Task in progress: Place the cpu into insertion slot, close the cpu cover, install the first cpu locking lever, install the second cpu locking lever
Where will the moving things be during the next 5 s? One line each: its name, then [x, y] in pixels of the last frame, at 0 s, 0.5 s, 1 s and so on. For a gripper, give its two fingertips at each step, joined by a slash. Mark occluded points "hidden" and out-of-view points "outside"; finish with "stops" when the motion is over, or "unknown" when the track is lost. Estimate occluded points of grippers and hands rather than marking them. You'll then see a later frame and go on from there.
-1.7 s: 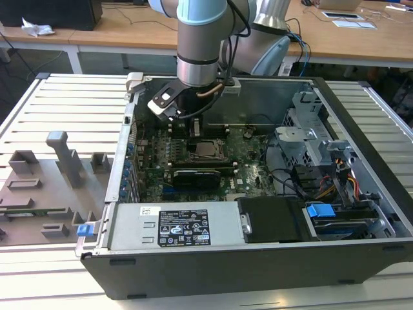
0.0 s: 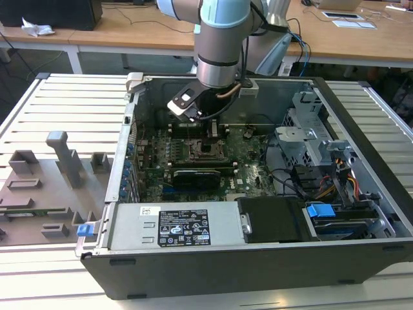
gripper: [205, 151]/[205, 150] [208, 150]/[208, 150] [208, 147]/[208, 147] [209, 145]/[209, 145] [209, 143]/[209, 143] [209, 140]/[209, 140] [210, 135]/[210, 135] stops

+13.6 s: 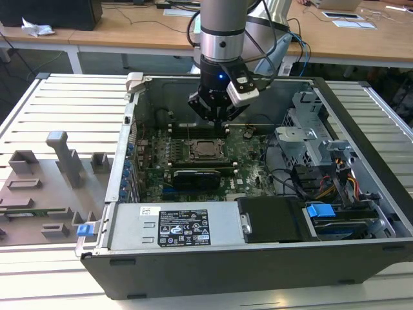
gripper: [217, 134]/[217, 134] [218, 134]/[217, 134] [218, 134]/[218, 134] [218, 134]/[218, 134] [210, 134]/[210, 134] [208, 134]/[208, 134] [208, 133]/[207, 133] [203, 133]/[203, 133] [202, 133]/[202, 133] stops

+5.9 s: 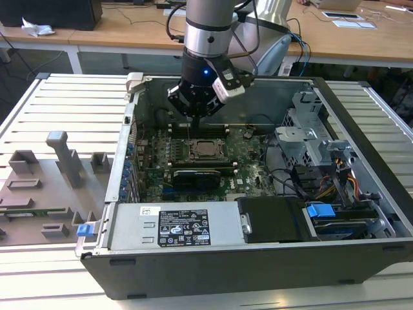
second metal CPU locking lever: [188, 129] [188, 129] [188, 129] [188, 129] [188, 129] [188, 129] [188, 129] [189, 129] [192, 129] [201, 133] [203, 134]
gripper: [194, 130]/[194, 130] [189, 130]/[189, 130] [184, 130]/[184, 130] [177, 130]/[177, 130] [176, 129]/[176, 129] [176, 124]/[175, 124] [177, 120]/[177, 120] [183, 120]/[183, 120] [189, 120]/[189, 120] [193, 120]/[193, 120] [193, 123]/[193, 123]

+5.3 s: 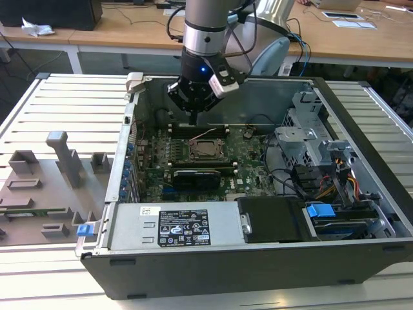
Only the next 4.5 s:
gripper: [193, 124]/[193, 124] [193, 127]/[193, 127] [193, 131]/[192, 131] [193, 132]/[192, 132] [193, 133]/[192, 133] [193, 135]/[192, 135] [192, 137]/[192, 137] [196, 138]/[196, 138] [203, 138]/[203, 138] [208, 138]/[208, 138]

